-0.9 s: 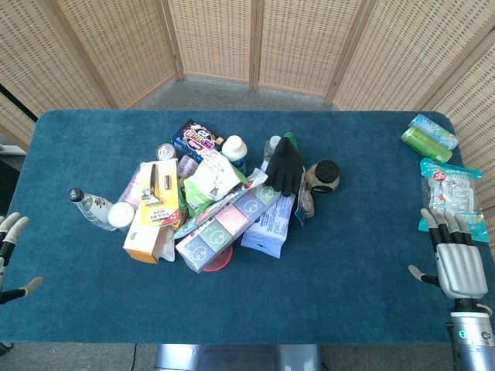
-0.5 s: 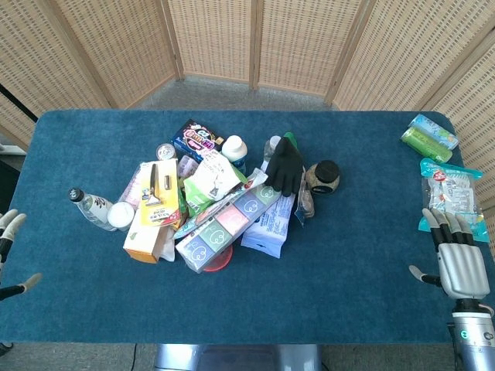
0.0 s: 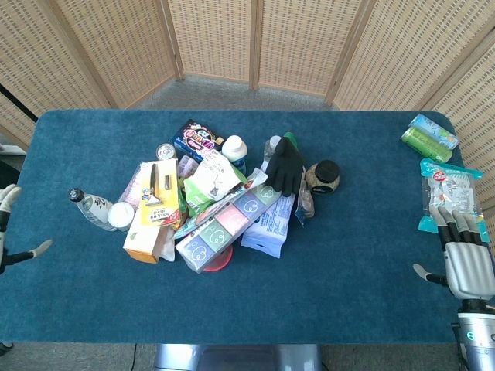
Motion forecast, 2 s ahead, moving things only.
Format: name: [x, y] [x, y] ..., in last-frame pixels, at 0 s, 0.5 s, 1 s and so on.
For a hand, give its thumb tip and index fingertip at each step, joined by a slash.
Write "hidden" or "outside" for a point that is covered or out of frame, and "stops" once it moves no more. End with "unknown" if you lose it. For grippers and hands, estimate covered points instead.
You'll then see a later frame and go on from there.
clear bottle with black cap: [95, 209] [95, 209] [101, 205] [91, 202] [63, 193]
left hand: [51, 241]/[20, 188] [84, 232]/[59, 183] [110, 224]/[89, 175] [109, 217]/[93, 180] [85, 207]/[69, 175]

